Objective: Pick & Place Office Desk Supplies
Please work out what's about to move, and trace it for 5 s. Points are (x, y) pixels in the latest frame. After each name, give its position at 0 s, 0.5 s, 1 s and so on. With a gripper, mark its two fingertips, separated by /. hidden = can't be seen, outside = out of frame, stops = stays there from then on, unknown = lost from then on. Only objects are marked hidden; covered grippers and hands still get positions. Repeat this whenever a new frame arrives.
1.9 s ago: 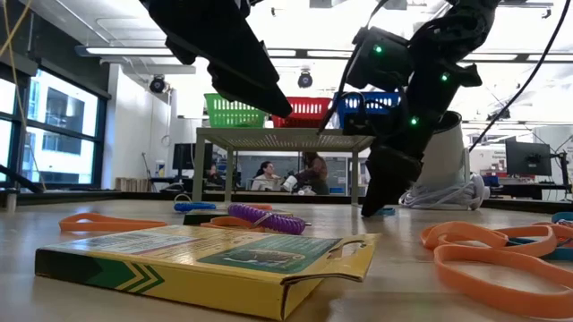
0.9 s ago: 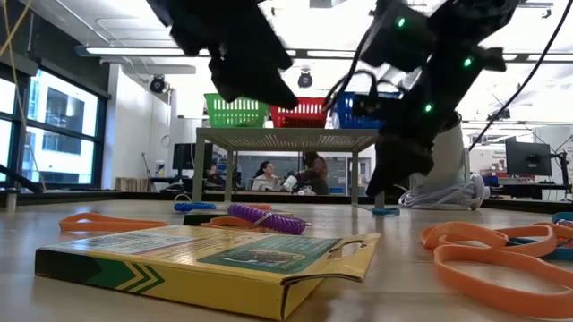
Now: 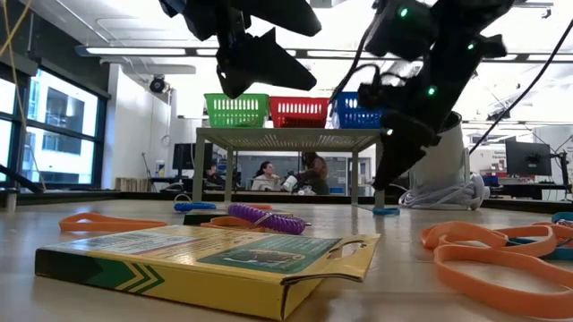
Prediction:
teal rubber band: (380, 211) (380, 211) (380, 211) (380, 211) (387, 208) (399, 203) (411, 199) (406, 143) (386, 98) (377, 102) (379, 102)
robot's left gripper: (317, 54)/outside (314, 58)/(318, 2) (314, 58)/(318, 3) (313, 59)/(318, 3) (313, 59)/(318, 3) (313, 59)/(318, 3) (313, 51)/outside (329, 53)/(342, 30) (344, 61)/(347, 54) (361, 87)/(371, 95) (372, 71)/(383, 74)
robot's right gripper: (374, 188)/(378, 185) (367, 193)/(381, 192) (366, 206)/(381, 204) (376, 227)/(391, 225) (390, 229)/(390, 229) (394, 217)/(394, 217) (401, 188)/(401, 188) (388, 115)/(388, 115) (372, 72)/(372, 72) (366, 71)/(366, 71) (364, 67)/(364, 67)

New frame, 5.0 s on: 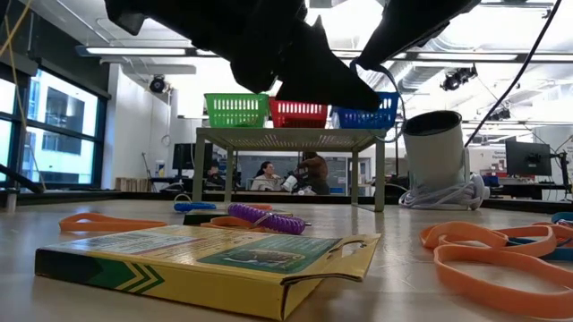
teal rubber band: (379, 102) (381, 102) (362, 103) (359, 106) (329, 106) (292, 79) (255, 53) (250, 74) (245, 94) (239, 122) (239, 122)
robot's left gripper: (372, 71)/(383, 74) (377, 71)/(380, 71) (378, 71)/(378, 71) (375, 76)/(375, 76) (332, 74)/(332, 74) outside (256, 32)/(256, 32) (244, 62)/(251, 62) (244, 68)/(254, 66) (234, 78)/(245, 72) (231, 66)/(242, 58)
robot's right gripper: (364, 67)/(364, 67) (363, 66)/(363, 66) (360, 60)/(359, 64) (361, 49)/(357, 66) (416, 53)/(404, 70) (416, 43)/(405, 60) (409, 44)/(400, 60) (405, 46)/(398, 61) (402, 45)/(395, 61) (399, 46)/(392, 61) (390, 46)/(385, 63)

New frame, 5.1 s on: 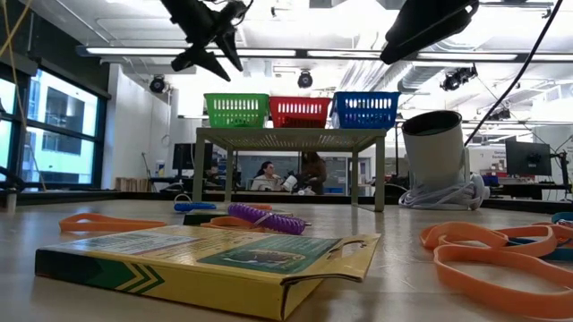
orange rubber band: (111, 224) (111, 224) (111, 224) (111, 224) (111, 224) (111, 224) (111, 224) (113, 224) (126, 211) (176, 137) (237, 53)
robot's left gripper: (233, 64)/(244, 55) (182, 53)/(188, 38) (94, 85)/(75, 67) (127, 145)/(99, 142) (117, 179)/(85, 177) (132, 178)/(104, 179) (129, 197)/(107, 200) (123, 202)/(112, 204) (122, 197)/(122, 197) (169, 102)/(169, 102) (239, 21)/(239, 21)
robot's right gripper: (391, 46)/(386, 62) (391, 46)/(386, 62) (386, 42)/(382, 60) (389, 59)/(385, 74) (386, 55)/(381, 71) (386, 55)/(381, 71) (386, 55)/(381, 70) (384, 52)/(379, 68) stops

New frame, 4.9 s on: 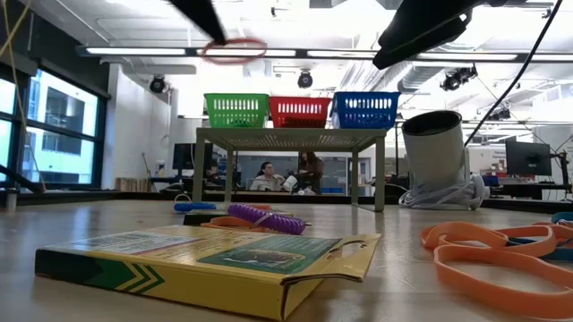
orange rubber band: (234, 51) (248, 59) (241, 83) (240, 100) (240, 117) stops
robot's left gripper: (231, 26)/(231, 26) (246, 37)/(246, 37) (235, 63)/(235, 63) (237, 69)/(243, 69) (236, 66)/(241, 66) (216, 40)/(217, 32) (204, 27)/(202, 18) (185, 73)/(174, 60) (182, 152)/(165, 150) (197, 169)/(191, 172) (198, 177)/(192, 180)
robot's right gripper: (383, 51)/(378, 67) (384, 52)/(378, 68) (389, 69)/(382, 82) stops

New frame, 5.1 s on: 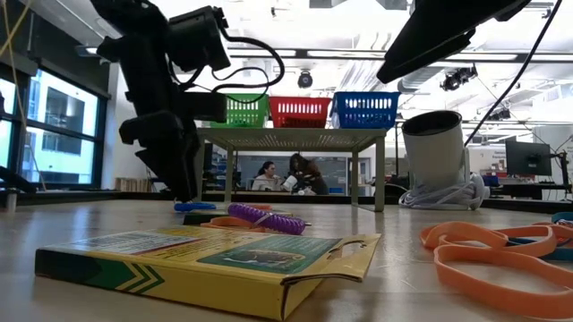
blue coil keychain: (193, 206) (193, 206) (193, 206) (192, 207) (192, 207) (198, 207) (200, 174) (199, 134) (231, 13) (259, 17) (265, 15)
robot's left gripper: (198, 177)/(192, 180) (204, 175)/(198, 178) (194, 188)/(187, 193) (191, 193)/(185, 199) (193, 193)/(186, 199) (176, 227)/(171, 233) (178, 222)/(178, 223) (209, 93)/(209, 92) outside outside outside
robot's right gripper: (389, 66)/(382, 81) (389, 67)/(382, 81) (382, 68)/(377, 82) (369, 62)/(366, 82) (372, 65)/(368, 84) (373, 66)/(368, 84) (371, 72)/(368, 91) (355, 56)/(348, 74) outside/(319, 10) outside/(288, 5) outside/(276, 21)

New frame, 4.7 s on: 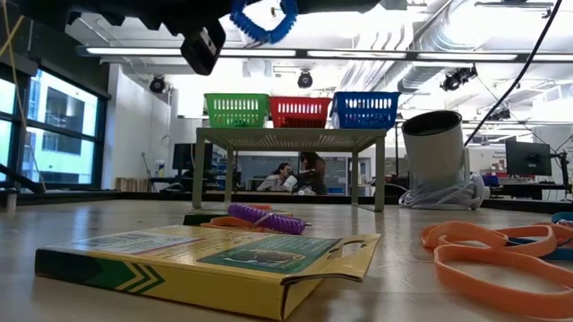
blue coil keychain: (264, 13) (266, 16) (272, 26) (275, 32) (302, 60) (351, 90) (396, 63) (374, 78) (361, 115) stops
robot's left gripper: outside outside outside outside (285, 8)/outside (291, 20)/outside (291, 22)/outside (291, 22)/outside (291, 23)/outside (291, 25)/outside (273, 82)/(257, 45)
robot's right gripper: outside/(284, 9) outside/(275, 15) (282, 12)/(282, 14) (284, 16)/(284, 17) (286, 12)/(285, 13) (364, 102)/(364, 102) (396, 44)/(397, 44) (370, 69)/(370, 69) (355, 77)/(360, 77) (322, 34)/(334, 39) outside/(352, 5)

